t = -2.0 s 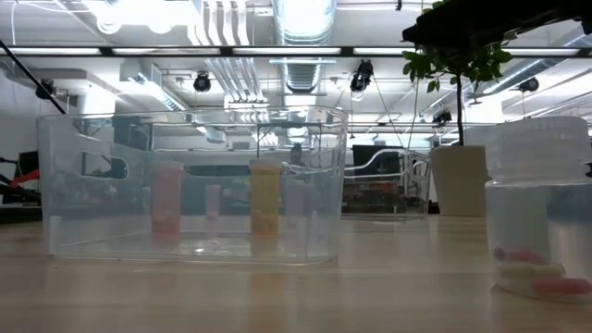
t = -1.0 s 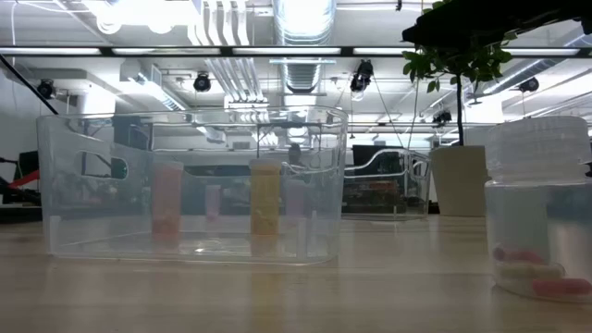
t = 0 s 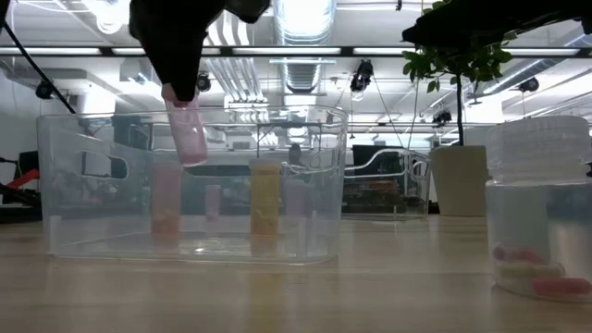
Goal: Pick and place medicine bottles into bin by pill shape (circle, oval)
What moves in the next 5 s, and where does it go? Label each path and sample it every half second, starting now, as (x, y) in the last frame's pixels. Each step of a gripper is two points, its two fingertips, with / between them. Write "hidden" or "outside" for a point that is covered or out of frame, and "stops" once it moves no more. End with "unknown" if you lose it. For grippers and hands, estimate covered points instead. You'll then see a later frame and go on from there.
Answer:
pink pill bottle: (186, 125) (196, 166) (192, 189) (190, 197) stops
robot's left gripper: (182, 104)/(186, 99) (194, 147)/(194, 146) (191, 164)/(188, 166) (195, 147)/(192, 146) (237, 75)/(232, 67) (282, 3)/outside outside outside outside stops
robot's right gripper: (414, 13)/(402, 26) (414, 14)/(402, 27) (415, 18)/(402, 30) (415, 18)/(402, 30) (414, 17)/(403, 31) (442, 10)/(424, 36) outside outside outside/(468, 72) (570, 109)/(451, 145) (541, 116)/(473, 139)

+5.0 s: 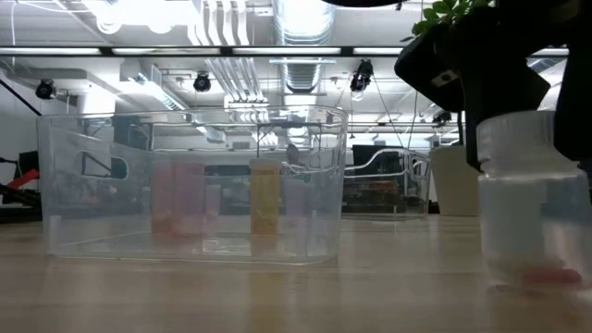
clear bottle with white cap: (534, 201) (398, 39) (326, 68) (332, 127) (339, 154) (342, 173) (345, 188) (349, 198) stops
robot's right gripper: (541, 116)/(473, 139) outside/(378, 18) (320, 49)/(324, 57) (329, 106)/(337, 109) (335, 139)/(343, 139) (336, 170)/(344, 169) (336, 177)/(345, 175) (335, 174)/(347, 171) (331, 134)/(342, 135) (333, 106)/(337, 114) (353, 79)/(352, 90)

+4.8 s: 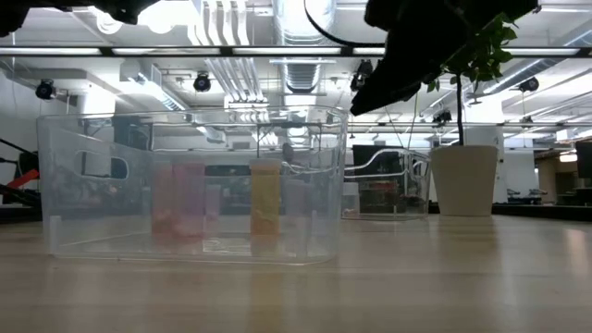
pink pill bottle: (213, 202) (213, 202) (213, 202) (213, 202) (213, 202) (213, 202) (213, 202) (213, 202) (213, 202) (216, 188) (234, 121)
robot's left gripper: outside outside outside (218, 16)/(217, 2) (223, 98)/(231, 90) (216, 159)/(219, 161) (214, 174)/(215, 177) (216, 183)/(219, 186) (219, 194)/(222, 198) (220, 194)/(222, 196) (235, 153)/(237, 154)
robot's right gripper: (346, 95)/(346, 105) (377, 67)/(373, 78) (403, 71)/(396, 83) (412, 44)/(403, 57) (415, 45)/(405, 58) (415, 47)/(405, 59) (415, 49)/(405, 60) stops

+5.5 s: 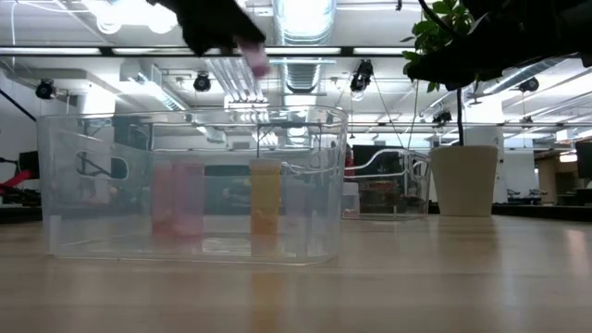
pink pill bottle: (253, 54) (249, 61) (255, 78) (287, 120) (290, 140) (292, 167) (296, 196) stops
robot's left gripper: (263, 47)/(264, 42) (258, 70)/(257, 64) (277, 56)/(274, 46) (302, 113)/(301, 108) (309, 124)/(310, 119) (305, 132)/(305, 125) (301, 123)/(300, 113) (290, 27)/(284, 13) (274, 3)/outside outside outside
robot's right gripper: (415, 53)/(406, 64) (414, 55)/(404, 66) (414, 55)/(404, 66) (415, 56)/(405, 68) (415, 57)/(405, 68) (415, 56)/(405, 68) (415, 56)/(405, 68) (414, 54)/(406, 70) outside/(421, 26) (504, 17)/(503, 62) outside

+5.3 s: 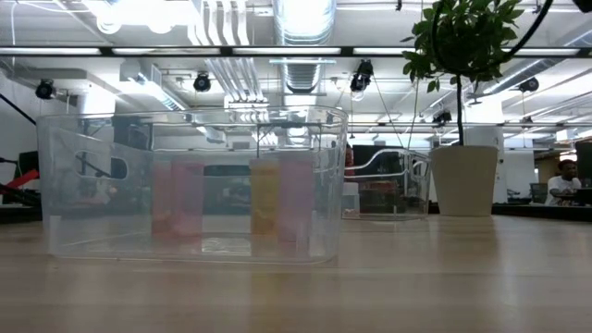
amber pill bottle: hidden hidden hidden hidden hidden (361, 61) (365, 111) (368, 161) (371, 178) (373, 194) (374, 197)
robot's right gripper: outside outside outside outside (521, 59)/(541, 81) (348, 44)/(361, 58) (349, 111)/(358, 114) (367, 155)/(371, 157) (369, 180)/(373, 182) (369, 185)/(373, 187) (366, 164)/(373, 168)

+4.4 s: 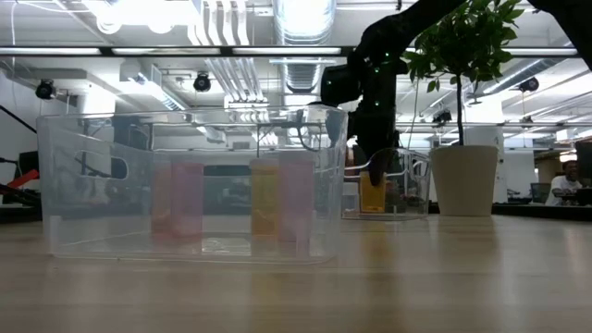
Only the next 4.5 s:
robot's left gripper: outside outside outside outside outside (290, 66)/(298, 55) (311, 114)/(322, 107) (299, 158)/(307, 159) (292, 169)/(302, 171) (300, 185)/(311, 191)
robot's right gripper: (369, 185)/(373, 187) (368, 175)/(374, 179) (358, 95)/(362, 105) (414, 30)/(405, 48) (431, 5)/(417, 23) (447, 32)/(436, 45) (460, 24)/(449, 34) stops

